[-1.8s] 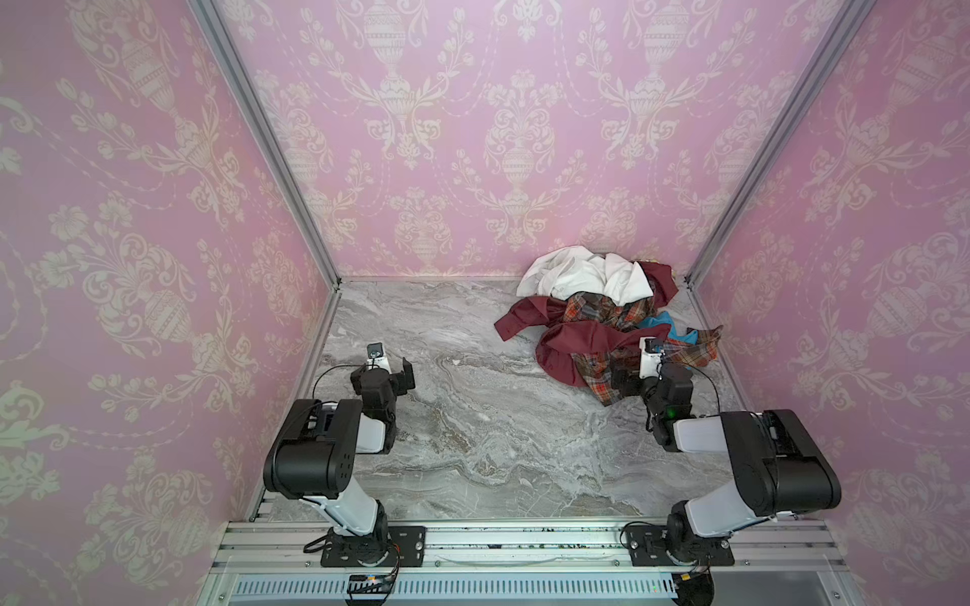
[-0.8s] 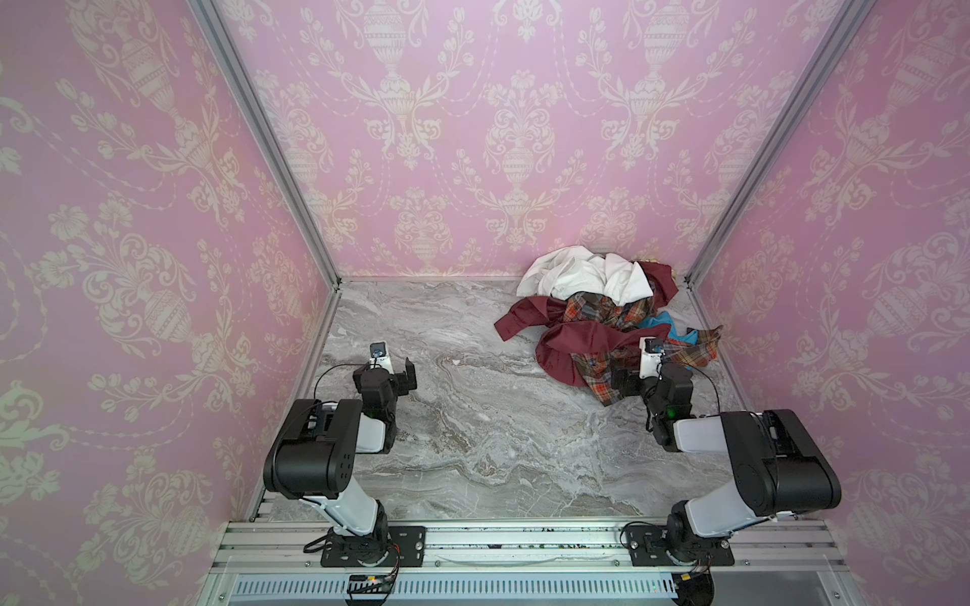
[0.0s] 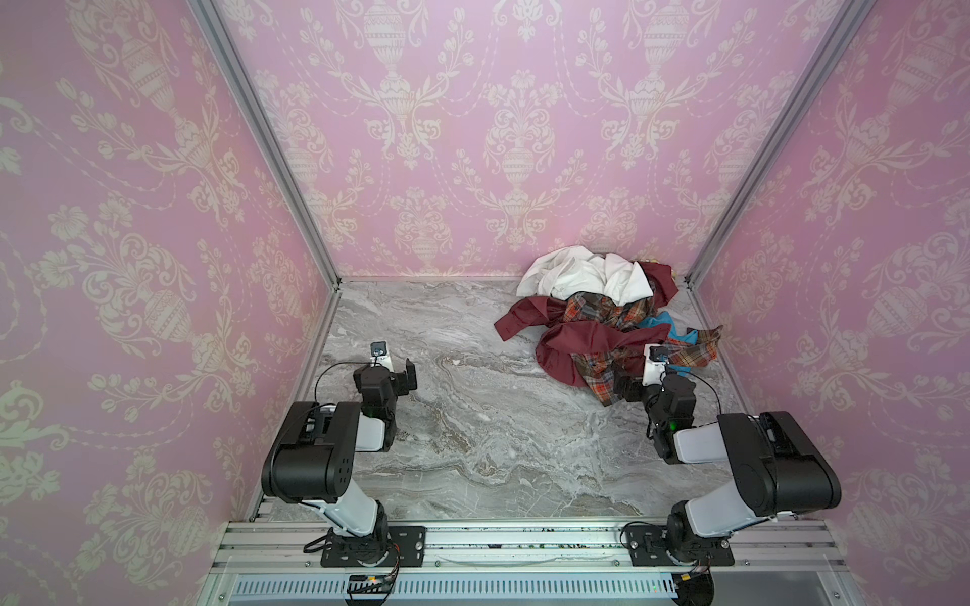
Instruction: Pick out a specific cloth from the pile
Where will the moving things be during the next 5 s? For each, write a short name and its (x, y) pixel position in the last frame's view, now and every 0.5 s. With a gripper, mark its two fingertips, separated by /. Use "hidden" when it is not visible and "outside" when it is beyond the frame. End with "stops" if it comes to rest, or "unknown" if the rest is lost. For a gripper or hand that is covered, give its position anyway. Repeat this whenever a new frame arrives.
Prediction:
left gripper: (408, 358)/(409, 367) (404, 339)/(405, 348) (412, 326)/(413, 337) (459, 331)/(458, 342) (520, 365)/(515, 374) (534, 381)/(529, 390) (543, 391)/(537, 400) stops
right gripper: (618, 368)/(618, 379) (622, 372)/(622, 381) (641, 361)/(641, 371) (651, 341)/(648, 354) (659, 344)/(650, 359) (664, 358)/(653, 374) (666, 367)/(654, 383) (664, 371)/(652, 386) (662, 375)/(649, 390) (659, 366)/(649, 382) (658, 355)/(651, 370)

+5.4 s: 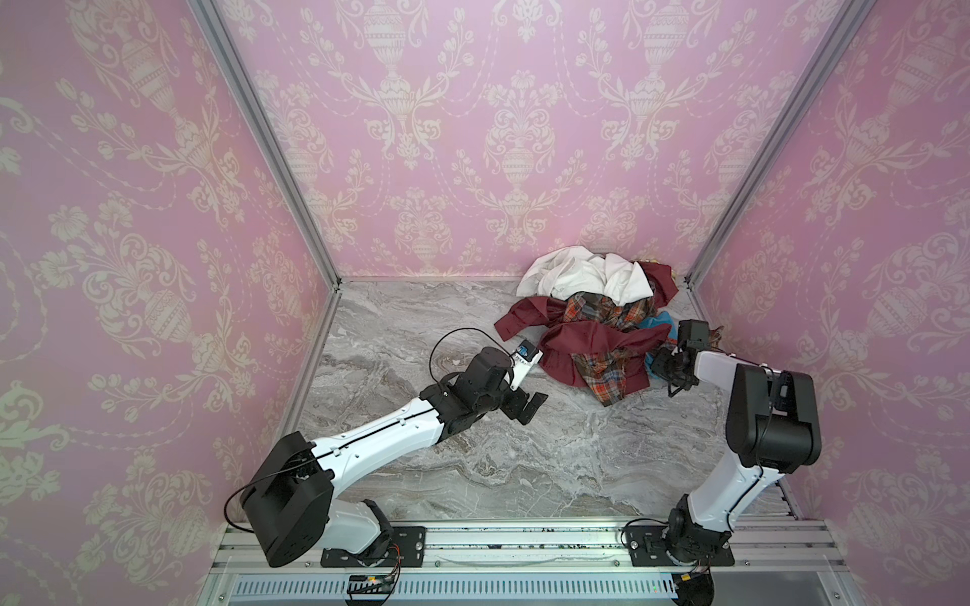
blue cloth: (655, 336) (660, 334) (686, 317) (689, 285) (662, 265) (630, 274) (622, 293) (629, 303) (626, 305) (610, 296) (534, 297)
maroon shirt: (591, 332) (593, 331) (608, 333) (614, 338) stops
plaid cloth: (624, 344) (622, 342) (637, 344) (644, 346) stops
left gripper: (544, 394)/(538, 403) (544, 394)/(538, 403) (544, 394)/(538, 403) (545, 392)/(539, 401) (553, 377)/(547, 387) (577, 346)/(571, 358) (611, 311)/(604, 323) (621, 293)/(617, 302) (612, 273)/(610, 278) (606, 236)/(604, 241) (535, 227)/(534, 232)
right gripper: (658, 355)/(653, 365) (668, 338)/(665, 344) (689, 294)/(686, 300) (700, 245)/(697, 251) (699, 184)/(697, 190) (663, 161)/(661, 167) (628, 176)/(626, 182) (624, 191)/(623, 199) (632, 218)/(631, 233) (625, 263)/(629, 280) (608, 303)/(613, 319)

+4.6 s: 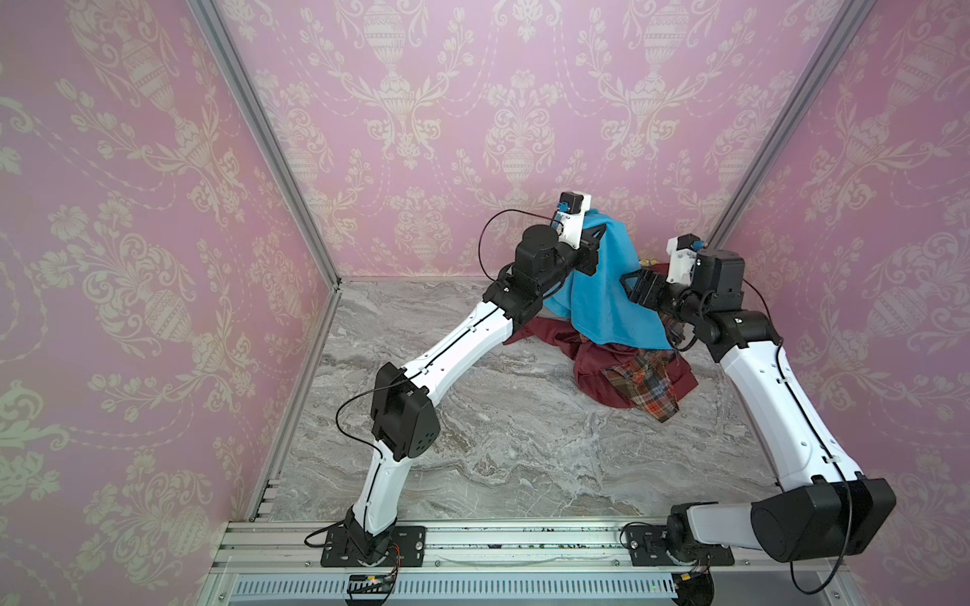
blue cloth: (605, 292) (509, 298) (413, 304) (374, 320) (394, 341) (407, 350) (405, 350) (394, 349) (377, 347) stops
left gripper: (605, 226)/(603, 230) (509, 228)/(508, 232) (414, 230)/(414, 234) (375, 234)/(375, 239) (390, 269)/(390, 274) (425, 308)/(425, 312) (441, 340)/(439, 343) (425, 341)/(422, 344) (403, 322)/(399, 327) (407, 304)/(405, 314) (421, 287)/(425, 303)
right gripper: (621, 276)/(627, 292) (603, 313)/(608, 329) (585, 350)/(589, 366) (573, 359)/(578, 377) (572, 360)/(576, 379) (576, 361)/(579, 379) (579, 365)/(582, 383) (580, 369)/(584, 386) (564, 375)/(575, 393) (559, 379)/(574, 399) (562, 381)/(577, 403)

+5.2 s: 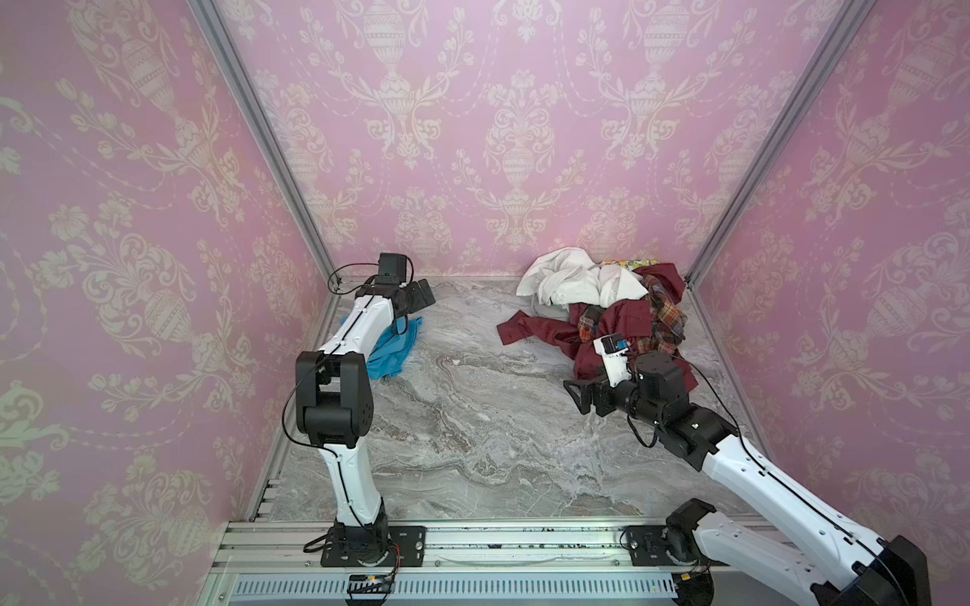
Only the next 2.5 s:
left gripper: (427, 279)/(433, 298) (432, 298)/(433, 317) (426, 335)/(426, 350) (411, 364)/(412, 374) stops
right gripper: (564, 382)/(579, 405) (568, 382)/(582, 406) (597, 373)/(603, 393) (624, 377)/(621, 392) (621, 372)/(618, 386) (617, 364)/(615, 377)

